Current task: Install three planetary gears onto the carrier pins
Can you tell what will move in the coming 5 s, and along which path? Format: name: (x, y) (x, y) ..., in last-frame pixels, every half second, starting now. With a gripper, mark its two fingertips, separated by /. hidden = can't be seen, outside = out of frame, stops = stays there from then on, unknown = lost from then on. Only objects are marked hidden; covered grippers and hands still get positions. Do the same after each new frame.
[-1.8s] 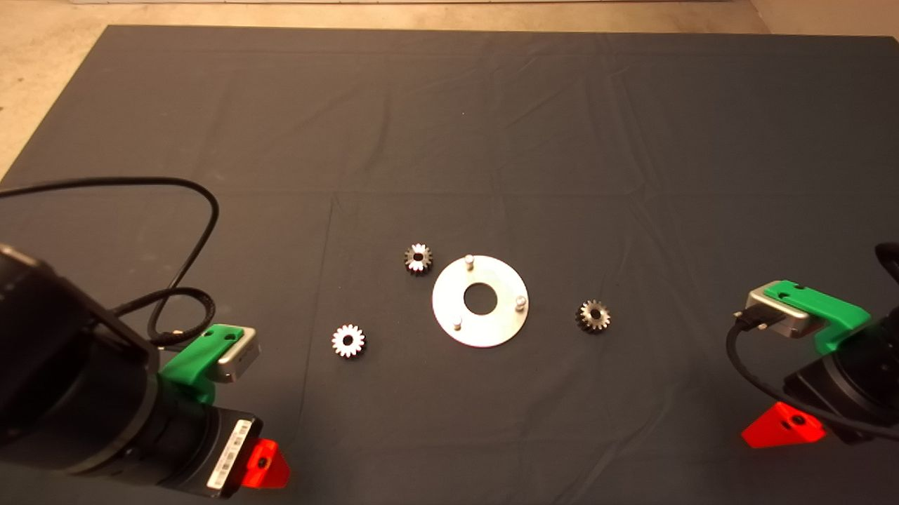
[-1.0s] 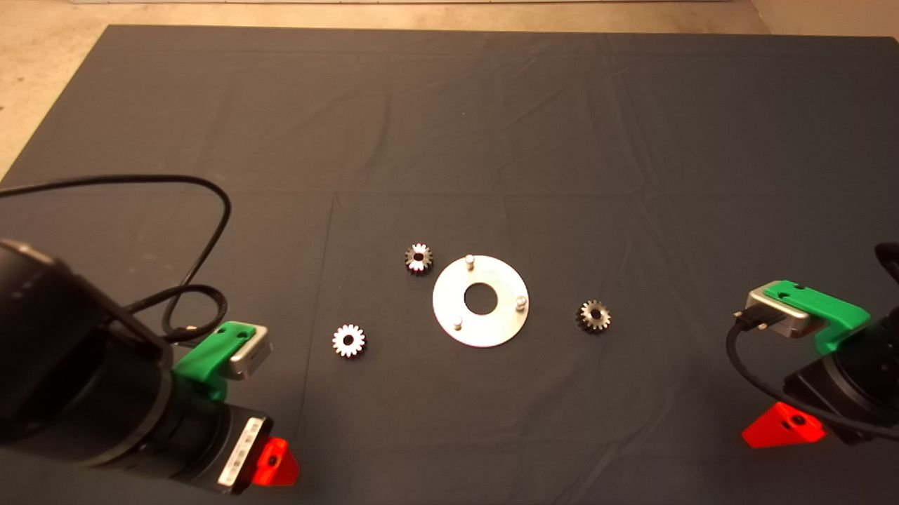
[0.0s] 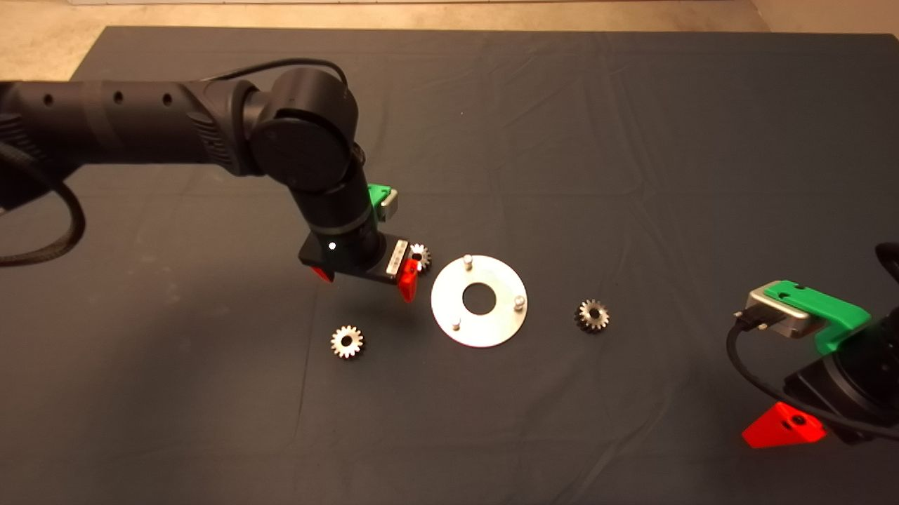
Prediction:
robot's left gripper: (336, 283)/(404, 294) (365, 256)/(427, 267) (382, 255)/(443, 266) (395, 261)/(454, 273) (395, 268)/(453, 280) (391, 263)/(448, 273) (393, 262)/(449, 273) (391, 259)/(446, 269) (392, 257)/(440, 266) stops

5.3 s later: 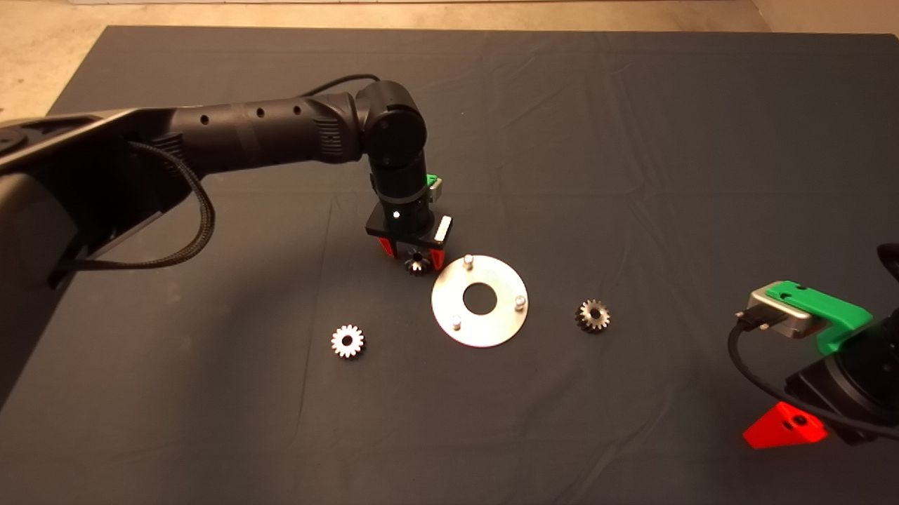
small metal gear: (419, 260) (419, 260) (418, 260) (417, 260) (417, 261) (414, 262) (410, 268) (420, 266) (423, 256) (430, 255) (436, 253)
robot's left gripper: (401, 258)/(437, 265) (404, 257)/(435, 262) (407, 258)/(434, 262) (410, 258)/(433, 262) (413, 259)/(432, 263) (410, 261)/(429, 265) (404, 264)/(423, 269) (419, 265)/(437, 270) (419, 248)/(438, 255) (424, 234)/(442, 242) (433, 241)/(451, 249)

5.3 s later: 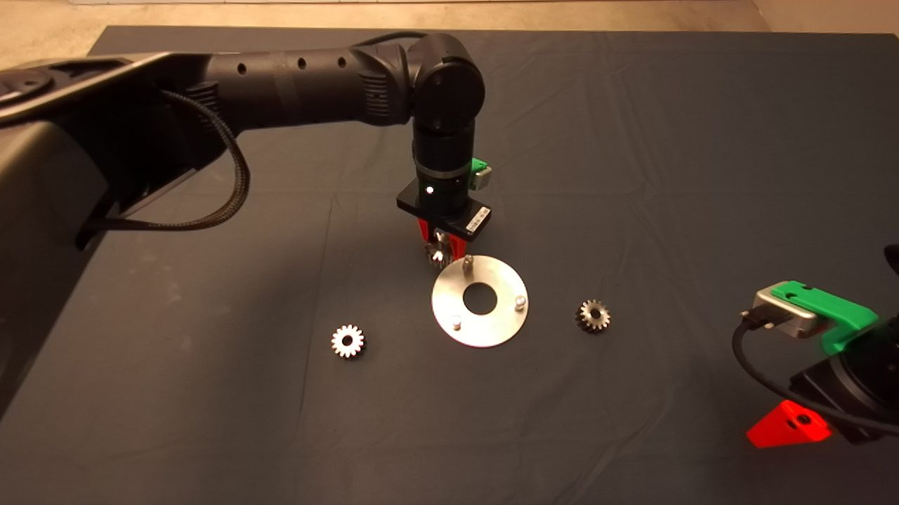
small metal gear: (440, 252) (434, 269) (429, 286) (427, 301) (431, 307) (440, 318) stops
robot's left gripper: (436, 246)/(454, 255) (437, 255)/(456, 263) (426, 279)/(446, 287) (424, 295)/(445, 303) (428, 298)/(450, 307) (438, 308)/(459, 316) (442, 303)/(463, 311) (442, 304)/(463, 311) (442, 309)/(463, 316) stops

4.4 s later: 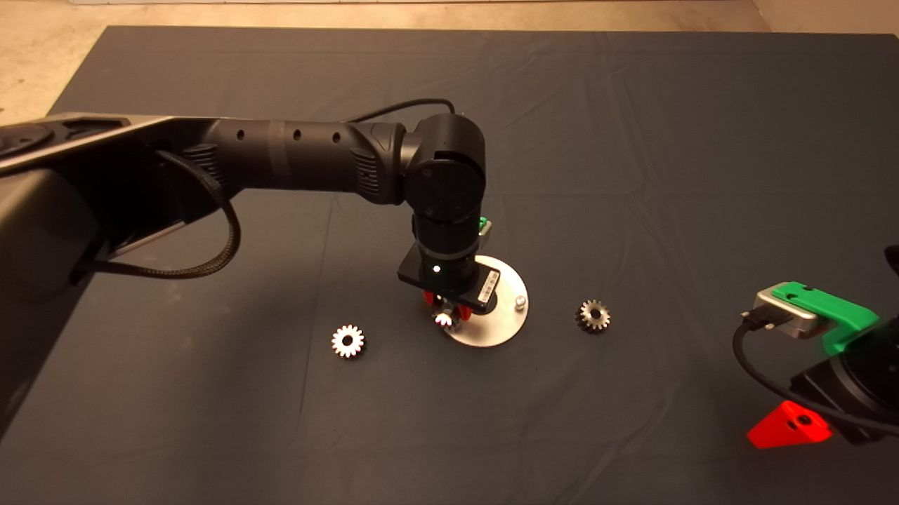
robot's left gripper: (442, 309)/(463, 316) (442, 312)/(463, 319) (451, 316)/(472, 324) (452, 314)/(472, 322) (451, 312)/(472, 320) (451, 316)/(472, 323) (450, 316)/(473, 324) (442, 313)/(472, 323) (405, 289)/(443, 300) (323, 315)/(372, 326) (280, 329)/(341, 339)

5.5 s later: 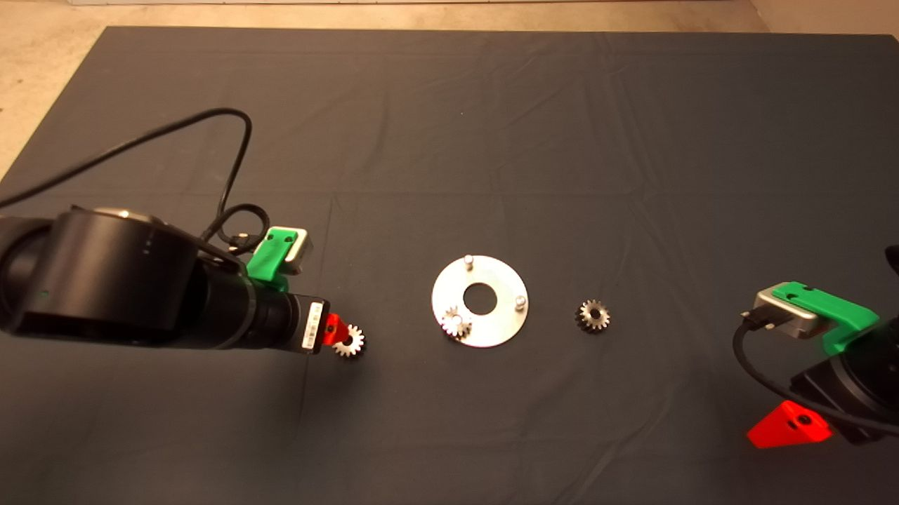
robot's left gripper: (273, 324)/(338, 330) (274, 329)/(342, 331) (279, 328)/(346, 326) (283, 332)/(348, 329) (288, 341)/(352, 338) (295, 338)/(357, 333) (304, 340)/(365, 336) (314, 342)/(372, 340) (318, 341)/(369, 340) (324, 341)/(369, 340) (328, 340)/(365, 340)

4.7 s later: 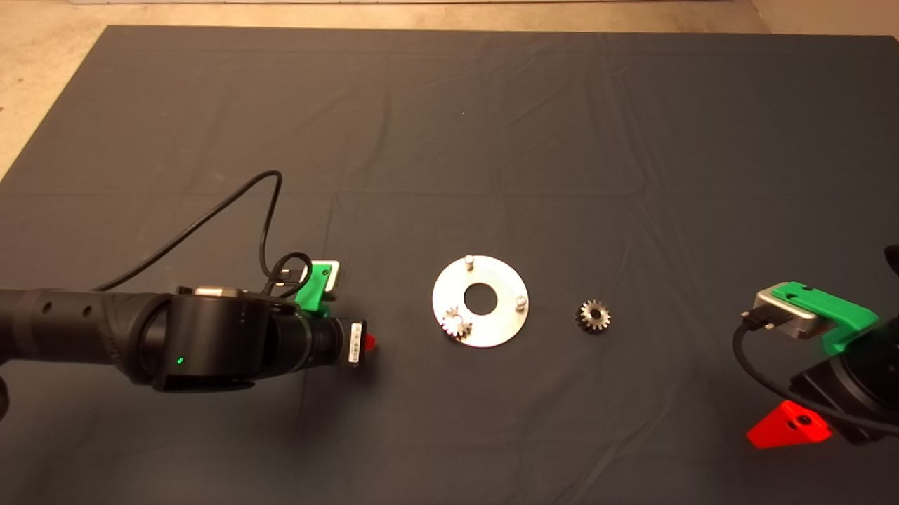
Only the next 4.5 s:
robot's left gripper: (326, 340)/(367, 341) (329, 341)/(364, 341) (335, 346)/(363, 347) (343, 345)/(368, 346) (346, 345)/(367, 346) (361, 323)/(382, 325) (382, 280)/(404, 284) (441, 271)/(462, 277) (449, 260)/(469, 266) (441, 250)/(461, 255)

